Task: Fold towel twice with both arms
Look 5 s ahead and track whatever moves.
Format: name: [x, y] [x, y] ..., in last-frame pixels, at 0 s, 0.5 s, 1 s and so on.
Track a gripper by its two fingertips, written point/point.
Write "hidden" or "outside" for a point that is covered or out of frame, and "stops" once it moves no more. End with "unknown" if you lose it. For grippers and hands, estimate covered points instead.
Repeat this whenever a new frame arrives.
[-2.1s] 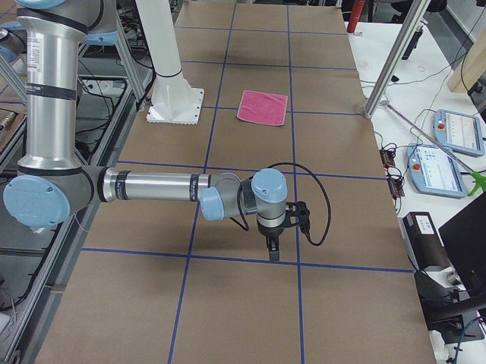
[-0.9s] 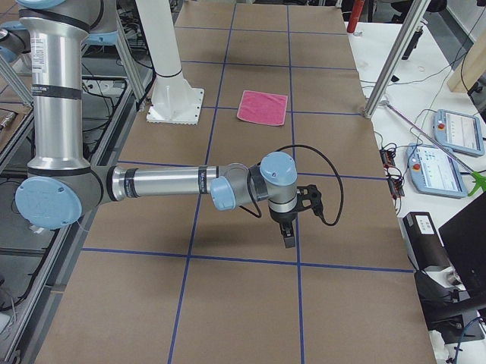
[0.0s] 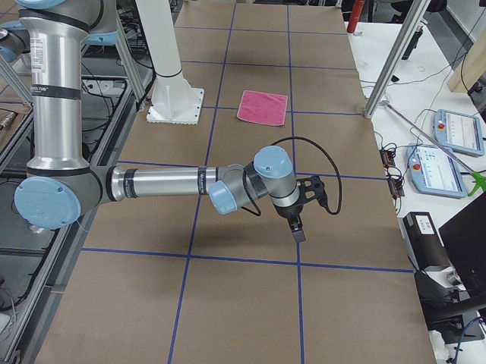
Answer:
robot's left gripper: outside outside [292, 1]/[287, 7] [287, 26]/[285, 30] [276, 48]/[276, 51] [270, 57]/[270, 60] [268, 60]/[268, 63] [261, 71]/[261, 74] stops
robot's right gripper: [294, 214]/[301, 238] [293, 209]/[299, 234] [293, 190]/[298, 214] [290, 156]/[291, 177] [281, 133]/[277, 152] [268, 122]/[260, 139] [256, 104]/[246, 118] [250, 101]/[239, 113] [246, 109]/[237, 117] [247, 113]/[239, 120] [246, 113]/[240, 120]

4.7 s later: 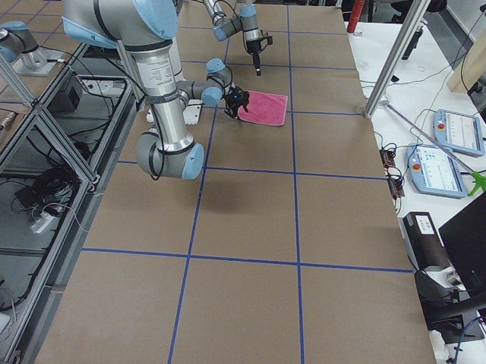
robot's left gripper: [259, 73]/[259, 76] [259, 73]/[259, 76] [259, 73]/[259, 76] [259, 73]/[259, 76] [258, 74]/[258, 77] [251, 81]/[252, 84] [247, 86]/[247, 89] [246, 89]/[246, 92] stops
robot's right gripper: [247, 112]/[240, 120] [246, 113]/[239, 120] [242, 112]/[238, 116] [242, 112]/[238, 116] [241, 113]/[241, 113] [244, 110]/[244, 110] stops

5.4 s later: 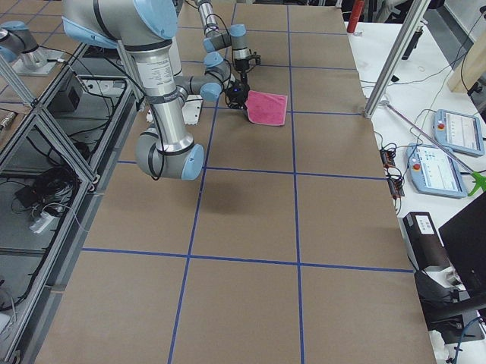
robot's left gripper: [246, 93]/[246, 95] [245, 92]/[245, 93] [245, 91]/[245, 92] [245, 91]/[245, 93] [245, 91]/[245, 92] [245, 92]/[245, 92] [246, 91]/[246, 91] [245, 89]/[245, 89] [245, 87]/[245, 87] [253, 84]/[253, 84] [264, 84]/[264, 84]
robot's right gripper: [246, 109]/[246, 109] [246, 109]/[246, 109] [246, 110]/[246, 110] [246, 110]/[246, 110] [246, 110]/[246, 110] [246, 110]/[246, 110] [246, 111]/[246, 111] [244, 108]/[244, 108] [242, 107]/[242, 107] [253, 115]/[253, 115] [259, 118]/[259, 118]

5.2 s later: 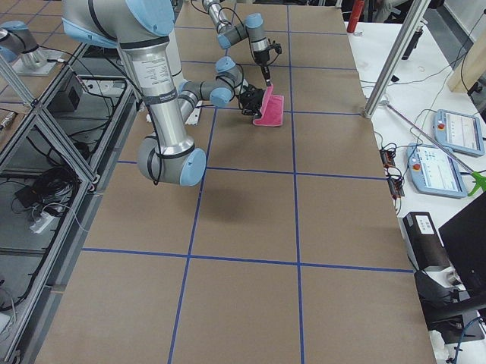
robot's left gripper: [269, 86]/[269, 86] [272, 88]/[272, 88] [273, 89]/[273, 89] [273, 91]/[273, 91] [274, 93]/[274, 93] [275, 93]/[275, 93] [276, 90]/[278, 93] [278, 84]/[281, 90] [276, 85]/[278, 91] [269, 88]/[273, 92] [264, 93]/[267, 96]
robot's right gripper: [260, 116]/[260, 116] [265, 114]/[265, 114] [269, 115]/[269, 115] [270, 116]/[270, 116] [270, 117]/[270, 117] [271, 118]/[271, 118] [276, 113]/[274, 115] [284, 103]/[275, 116] [292, 109]/[285, 124] [301, 117]/[296, 133] [304, 119]/[298, 135]

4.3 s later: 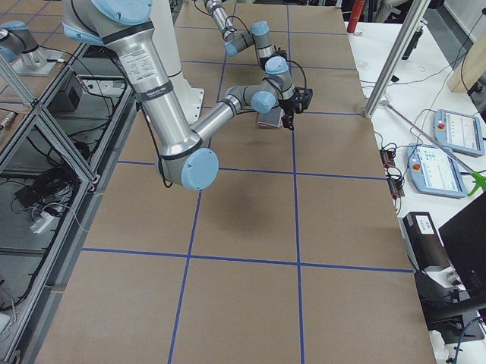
robot's left gripper: [272, 86]/[275, 91] [266, 90]/[269, 94] [263, 94]/[265, 97] [262, 94]/[264, 96] [262, 94]/[263, 95] [262, 94]/[264, 96] [262, 94]/[263, 96] [263, 94]/[263, 95] [264, 86]/[264, 86] [265, 86]/[265, 86] [265, 92]/[265, 92]

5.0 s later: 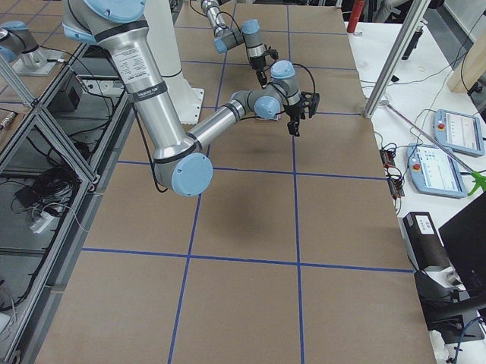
pink and grey towel: [270, 105] [271, 109] [272, 112] [273, 114] [273, 115] [274, 116] stops
robot's left gripper: [265, 91]/[265, 91] [264, 99]/[264, 99] [266, 102]/[266, 102] [272, 99]/[272, 99] [274, 102]/[274, 102] [277, 109]/[277, 109] [277, 113]/[277, 113] [276, 114]/[277, 116] [276, 105]/[280, 111] [280, 75]/[280, 84] [288, 31]/[283, 40]
robot's right gripper: [303, 120]/[298, 136] [303, 120]/[298, 136] [303, 120]/[298, 136] [303, 120]/[298, 136] [303, 120]/[298, 135] [303, 119]/[298, 135] [303, 120]/[298, 135] [303, 120]/[298, 135] [304, 120]/[299, 136] [307, 139]/[305, 156] [303, 188]/[307, 210]

